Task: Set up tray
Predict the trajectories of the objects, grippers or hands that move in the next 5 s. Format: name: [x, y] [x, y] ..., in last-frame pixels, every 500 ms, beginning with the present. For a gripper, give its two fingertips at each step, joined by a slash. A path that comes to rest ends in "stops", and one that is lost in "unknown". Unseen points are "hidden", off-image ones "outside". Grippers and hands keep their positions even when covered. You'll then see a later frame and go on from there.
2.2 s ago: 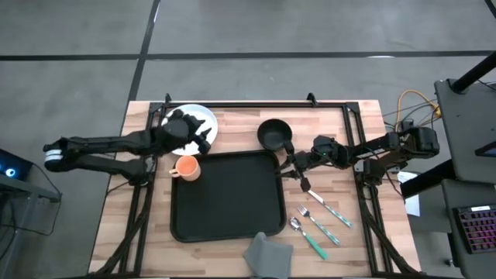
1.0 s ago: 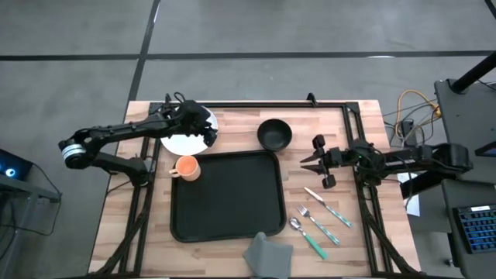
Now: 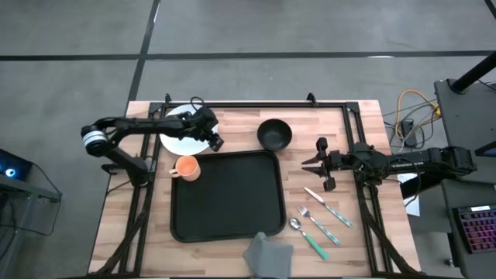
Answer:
white plate: [188, 130] [188, 130] [191, 129] [193, 127] [197, 125] [208, 121] [218, 124] [227, 136] [232, 153] [235, 170] [228, 182]
robot's left gripper: [217, 129]/[222, 134] [215, 131]/[220, 136] [216, 133]/[220, 136] [218, 135]/[218, 135] [223, 129]/[223, 129] [230, 130]/[230, 130] [231, 142]/[231, 142] [236, 159]/[236, 159] [237, 180]/[237, 180] [232, 202]/[232, 202] [224, 220]/[224, 220]

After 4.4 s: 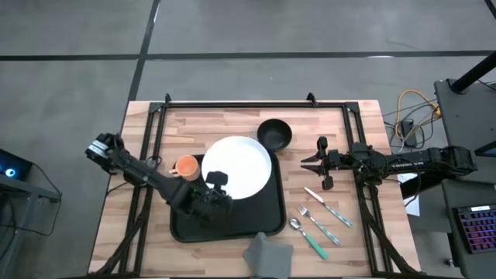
white plate: [236, 167] [229, 180] [223, 192] [215, 201] [208, 204] stops
robot's left gripper: [234, 198]/[234, 198] [226, 218]/[226, 218] [216, 231]/[216, 231] [210, 235]/[210, 235] [205, 240]/[205, 240] [204, 243]/[204, 243] [202, 241]/[202, 246] [202, 242]/[200, 247] [205, 209]/[204, 215] [196, 205]/[193, 211] [187, 192]/[185, 198]

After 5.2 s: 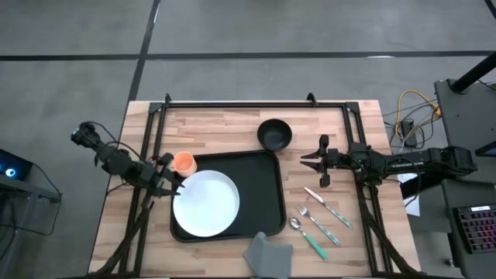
black bowl: [274, 135] [274, 135] [274, 135] [274, 135] [274, 135] [274, 135] [274, 135] [276, 134] [275, 128] [267, 132] [250, 149]
robot's left gripper: [184, 188]/[182, 193] [182, 199]/[178, 204] [181, 209]/[177, 214] stops
robot's right gripper: [300, 161]/[300, 158] [300, 161]/[300, 158] [300, 161]/[300, 158] [300, 162]/[300, 158] [297, 151]/[297, 148] [286, 149]/[287, 142] [280, 153]/[280, 145] [279, 151]/[279, 145] [277, 145]/[277, 145] [265, 148]/[265, 148] [252, 165]/[252, 165]

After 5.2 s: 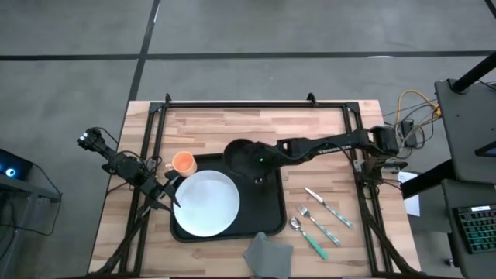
black bowl: [243, 157] [231, 169] [220, 181] [209, 193] [208, 196] stops
robot's right gripper: [247, 176]/[247, 176] [241, 185]/[241, 185] [235, 190]/[235, 190] [224, 207]/[224, 207] [222, 210]/[222, 210] [221, 212]/[221, 212] [220, 213]/[220, 213] [220, 212]/[220, 212] [220, 212]/[220, 211] [217, 213]/[215, 210] [217, 214]/[212, 209]

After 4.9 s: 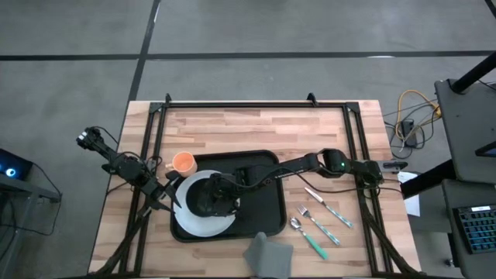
robot's right gripper: [217, 214]/[213, 210] [219, 214]/[212, 208] [217, 213]/[211, 207] [230, 213]/[224, 207] [249, 219]/[244, 212] [258, 230]/[254, 223] [257, 241]/[257, 233] [255, 248]/[255, 240] [263, 239]/[263, 231] [266, 243]/[264, 236] [268, 245]/[267, 238]

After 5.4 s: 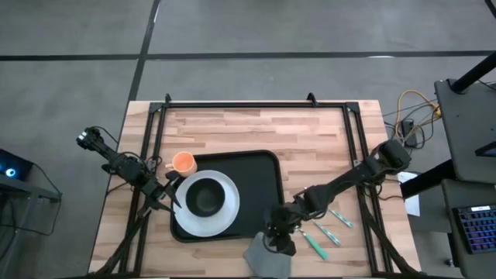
gray cloth napkin: [268, 257] [269, 258] [269, 257] [257, 232] [249, 207] [253, 202] [258, 196] [263, 191] [266, 195] [268, 195] [268, 201]
robot's right gripper: [270, 246]/[269, 240] [269, 253]/[269, 249] [268, 252]/[268, 252] [255, 225]/[255, 225] [250, 206]/[250, 206] [251, 193]/[251, 193] [251, 188]/[251, 188] [263, 178]/[263, 178] [266, 184]/[266, 184] [268, 183]/[268, 183] [268, 192]/[268, 192]

